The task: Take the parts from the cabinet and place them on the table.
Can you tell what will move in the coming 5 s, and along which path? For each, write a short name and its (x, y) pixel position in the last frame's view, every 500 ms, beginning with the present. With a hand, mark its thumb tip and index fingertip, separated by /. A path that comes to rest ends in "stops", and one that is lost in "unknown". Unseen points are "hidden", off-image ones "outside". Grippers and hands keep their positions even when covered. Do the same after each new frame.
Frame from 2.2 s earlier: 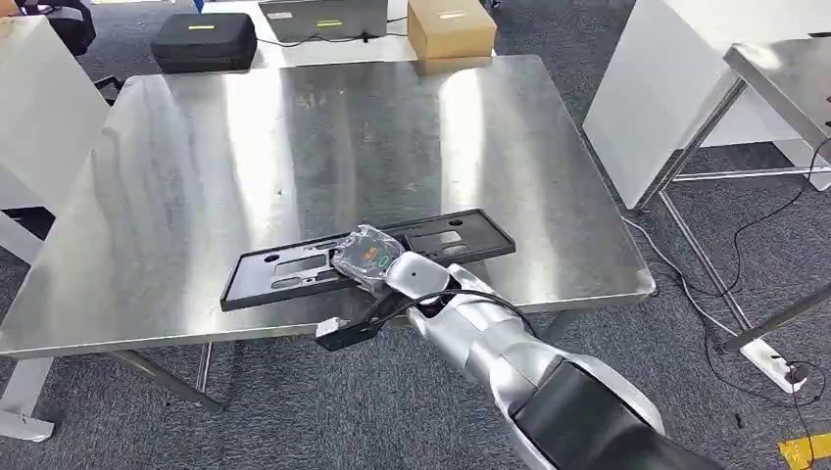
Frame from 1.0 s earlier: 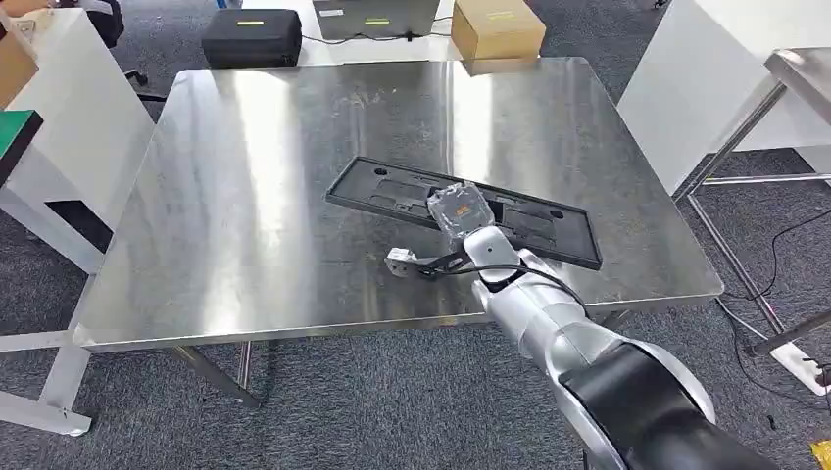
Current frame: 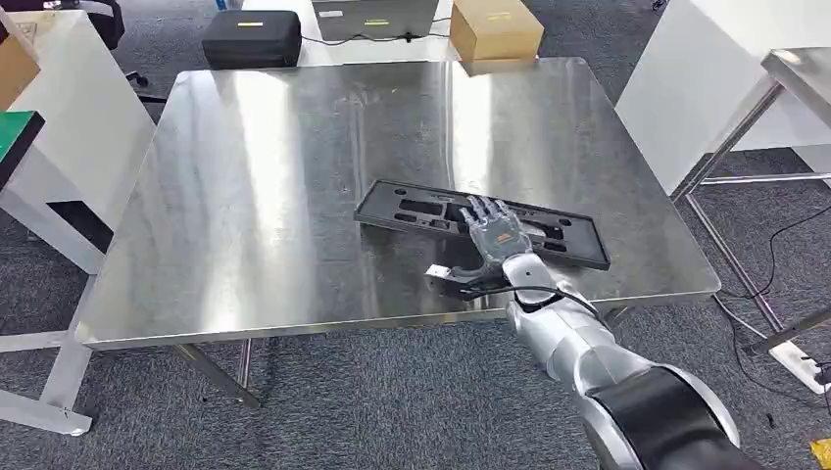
black plastic license plate holder: (482, 223) (482, 223) (482, 223) (480, 220) (470, 207) (457, 184) (457, 157) (458, 138) (447, 113) (446, 92) (449, 70)
five-fingered robot hand: (453, 236)/(464, 209) (449, 237)/(467, 176) (444, 238)/(470, 143) (534, 281)/(552, 212) (559, 336)/(571, 280) (565, 358)/(576, 290) (565, 369)/(575, 312) (556, 436)/(563, 408) outside (534, 468)/(541, 457) outside
human hand on the left: outside outside outside outside outside outside outside outside (767, 391)/(775, 380) (759, 378)/(766, 368) (740, 343)/(747, 334)

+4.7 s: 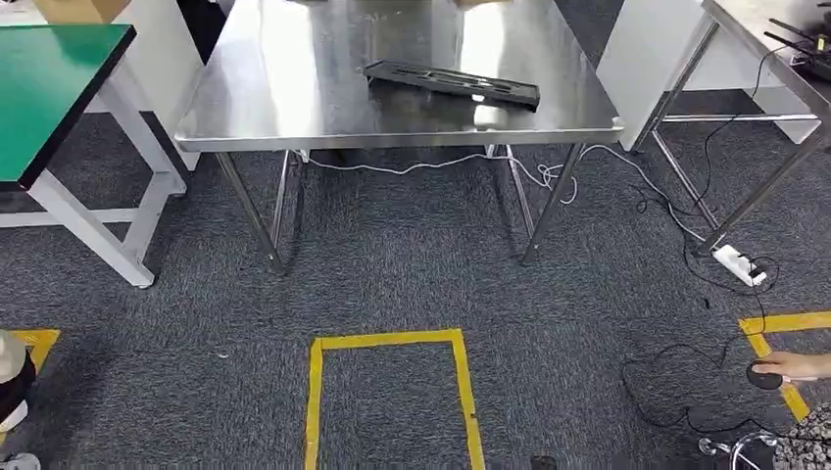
black plastic license plate holder: (452, 84) (447, 60) (447, 40) (445, 26) (448, 17) (448, 14) (437, 12) (373, 10) (282, 17) (190, 32) (103, 52)
human hand on the left: (753, 369)/(760, 360) (731, 326)/(738, 317) (714, 290)/(722, 282) (700, 261)/(709, 254) (692, 240)/(701, 234) (687, 230)/(696, 226) (675, 222)/(686, 219) (620, 199)/(632, 195) (544, 173)/(555, 168) (470, 155)/(479, 149) (407, 148)/(414, 143)
human hand on the right: outside outside outside outside outside outside outside outside outside (672, 249)/(682, 248) (600, 213)/(609, 210)

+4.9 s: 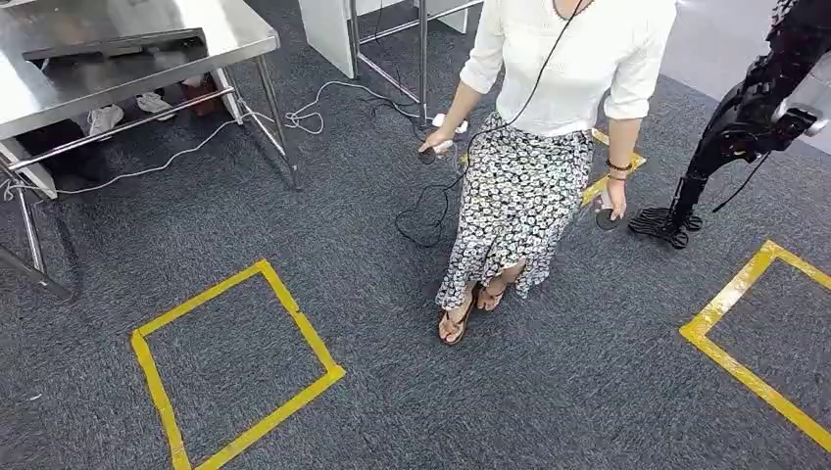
black plastic license plate holder: (117, 48) (46, 68) hidden hidden hidden hidden hidden hidden hidden hidden hidden
human hand on the left: (419, 149)/(427, 144) (355, 144)/(362, 139) (301, 144)/(307, 141) (240, 160)/(246, 156) (161, 182)/(166, 178) (101, 210)/(105, 204) (3, 262)/(8, 252) outside outside outside outside
human hand on the right: (613, 219)/(622, 217) (547, 186)/(555, 183) (492, 166)/(499, 162) (430, 153)/(437, 149) (360, 148)/(365, 143) (304, 149)/(309, 143) (227, 166)/(231, 160) (164, 190)/(169, 183) (71, 227)/(75, 221) outside outside

